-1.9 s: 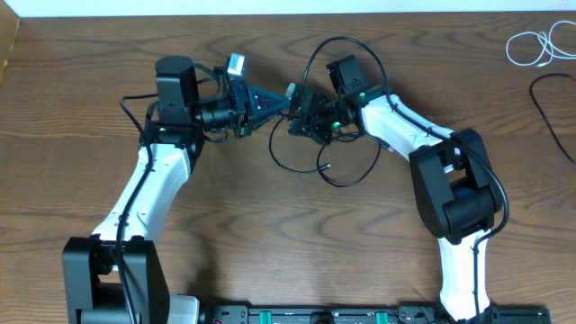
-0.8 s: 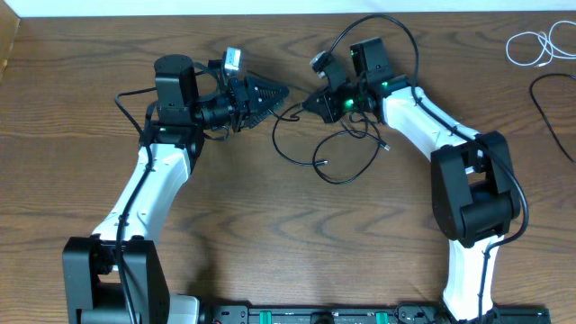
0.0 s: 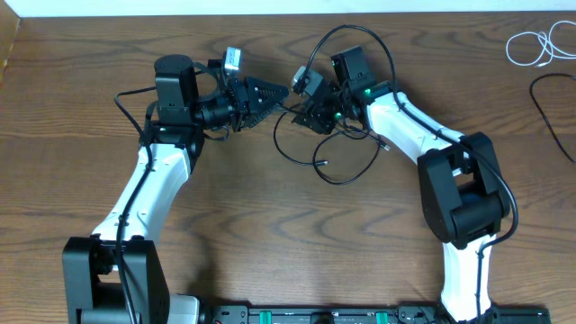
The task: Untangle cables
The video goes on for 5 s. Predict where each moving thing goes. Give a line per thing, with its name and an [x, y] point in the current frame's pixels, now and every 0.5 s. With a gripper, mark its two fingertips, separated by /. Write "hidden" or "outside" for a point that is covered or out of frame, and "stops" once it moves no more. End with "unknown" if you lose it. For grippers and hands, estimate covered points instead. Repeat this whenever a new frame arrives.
looped black USB cable: [330, 146] [328, 147] [320, 144] [332, 144] [364, 159] [426, 169] [507, 184] [548, 197] [552, 199] stops
robot's left gripper: [282, 98]/[286, 91] [283, 98]/[286, 92] [282, 100]/[288, 91] [273, 98]/[286, 85] [229, 112]/[253, 95] [219, 112]/[246, 96] stops
robot's right gripper: [296, 120]/[305, 106] [292, 128]/[299, 114] [281, 117]/[281, 117] [318, 126]/[318, 126] [378, 163]/[378, 163] [458, 172]/[458, 172] [545, 204]/[545, 204] outside outside outside [526, 77]/[563, 91]

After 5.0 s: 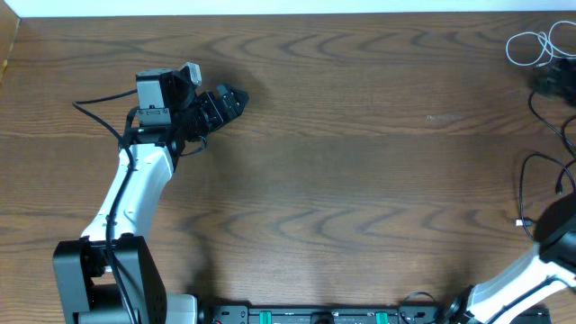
robot's left gripper: [219, 112]/[246, 96] [219, 112]/[246, 96] [219, 113]/[246, 96] [219, 112]/[246, 96] [219, 113]/[246, 96] [219, 113]/[246, 96] [219, 113]/[246, 96] [219, 113]/[246, 96] [202, 110]/[239, 109] [182, 153]/[227, 161] [181, 179]/[225, 186]
robot's right gripper: [526, 77]/[563, 91] [426, 79]/[473, 67] [398, 110]/[443, 95] [408, 100]/[461, 75] [439, 150]/[498, 134] [430, 178]/[485, 168] [416, 187]/[467, 174] stops

